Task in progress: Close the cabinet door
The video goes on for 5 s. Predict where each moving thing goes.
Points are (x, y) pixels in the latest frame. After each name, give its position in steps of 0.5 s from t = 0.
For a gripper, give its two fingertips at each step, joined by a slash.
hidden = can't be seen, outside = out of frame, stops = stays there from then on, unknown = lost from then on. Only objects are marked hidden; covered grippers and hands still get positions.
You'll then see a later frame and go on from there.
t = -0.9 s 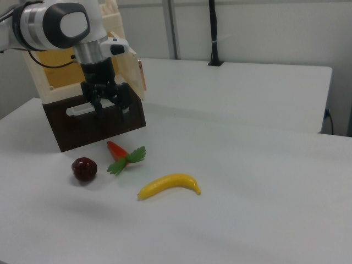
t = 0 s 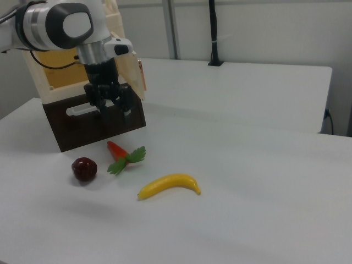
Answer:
cream cabinet door: (129, 66) (129, 66) (129, 66) (129, 66) (129, 66) (118, 67) (106, 69) (95, 69) (88, 67) (84, 64) (80, 61)
gripper: (129, 122)/(109, 119) (120, 124)/(119, 124) (126, 107)/(126, 107) (145, 48)/(145, 48) (154, 36)/(154, 36) (146, 46)/(146, 46) (128, 55)/(128, 55) (108, 60)/(107, 60) (73, 60)/(73, 60) (65, 56)/(65, 55) (82, 77)/(81, 77)

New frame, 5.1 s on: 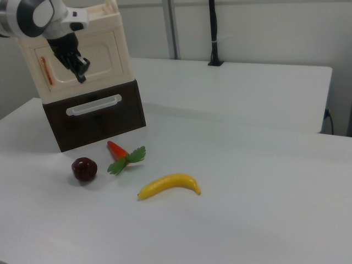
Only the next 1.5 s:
gripper: (84, 81)/(84, 81) (97, 110)/(97, 110) (107, 117)/(104, 117) (125, 115)/(103, 112)

